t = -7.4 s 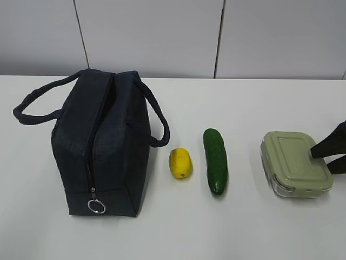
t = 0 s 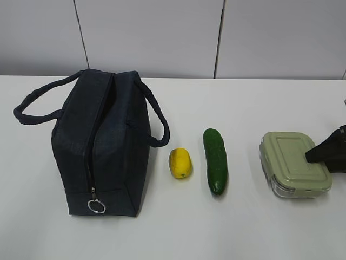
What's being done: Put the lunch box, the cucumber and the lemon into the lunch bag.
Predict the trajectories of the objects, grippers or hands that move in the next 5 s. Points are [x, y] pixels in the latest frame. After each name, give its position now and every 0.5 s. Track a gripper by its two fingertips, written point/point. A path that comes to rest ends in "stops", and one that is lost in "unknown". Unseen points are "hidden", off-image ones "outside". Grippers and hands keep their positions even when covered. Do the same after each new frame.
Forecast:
glass lunch box with green lid: [296, 164] [294, 164] [293, 164] [291, 164] [290, 164] [288, 165] [287, 165] [285, 165] [284, 165] [283, 165] [281, 165]
robot's right gripper: [308, 159]/[316, 168] [307, 158]/[318, 170] [308, 154]/[319, 166] [306, 156]/[316, 168] [298, 157]/[309, 169] [298, 157]/[310, 170] [298, 158]/[310, 173] [295, 158]/[305, 172] [290, 159]/[300, 172] stops

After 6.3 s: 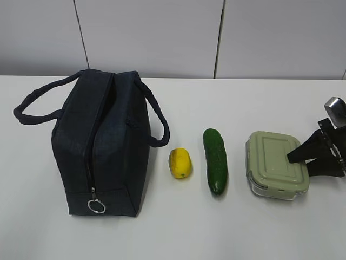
glass lunch box with green lid: [277, 165] [277, 165] [277, 165] [276, 165] [276, 164] [268, 162] [259, 160] [254, 158] stops
green cucumber: [216, 161] [216, 161] [216, 161] [216, 161] [216, 161] [214, 161] [213, 161] [209, 161] [207, 161] [205, 161] [204, 161]
robot's right gripper: [291, 161]/[300, 173] [291, 161]/[299, 172] [291, 160]/[299, 172] [291, 160]/[299, 172] [290, 160]/[298, 171] [289, 160]/[297, 171] [292, 158]/[298, 166] [287, 156]/[293, 164] [282, 153]/[291, 165] [276, 153]/[286, 165] [268, 152]/[279, 166]

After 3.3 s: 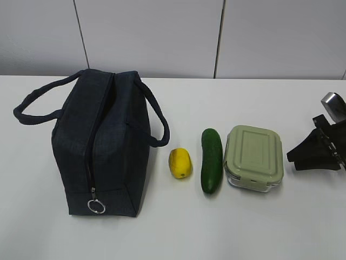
green cucumber: [212, 161] [208, 161] [205, 161] stops
robot's right gripper: [289, 159]/[295, 166] [286, 154]/[293, 163] [277, 153]/[286, 165] [268, 153]/[279, 166] [267, 152]/[278, 165] [265, 152]/[275, 164] [264, 151]/[274, 163] [264, 152]/[276, 166] [262, 148]/[274, 163] [261, 150]/[272, 166] [257, 148]/[267, 165]

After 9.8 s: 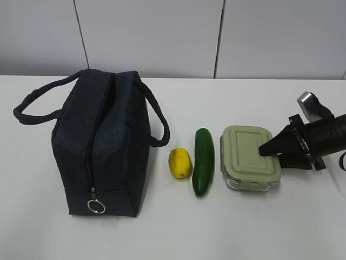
glass lunch box with green lid: [250, 158] [251, 158] [255, 158] [262, 131] [269, 103] [271, 83] [254, 71] [224, 60] [214, 49] [181, 58] [142, 70]
dark navy lunch bag: [101, 142] [101, 142] [101, 142] [101, 142] [101, 142] [101, 142] [101, 142] [101, 142] [101, 142] [101, 142] [92, 145]
robot's left gripper: outside outside outside outside outside outside outside outside [37, 90]/[54, 89] [74, 96]/[91, 95] [88, 109]/[90, 110]
robot's right gripper: [261, 153]/[268, 163] [261, 153]/[269, 163] [264, 152]/[273, 162] [272, 129]/[280, 139] [280, 98]/[289, 110] [284, 74]/[292, 88] [277, 64]/[285, 79] [235, 57]/[242, 74] [231, 44]/[237, 63] [199, 48]/[206, 68] [161, 66]/[169, 85]

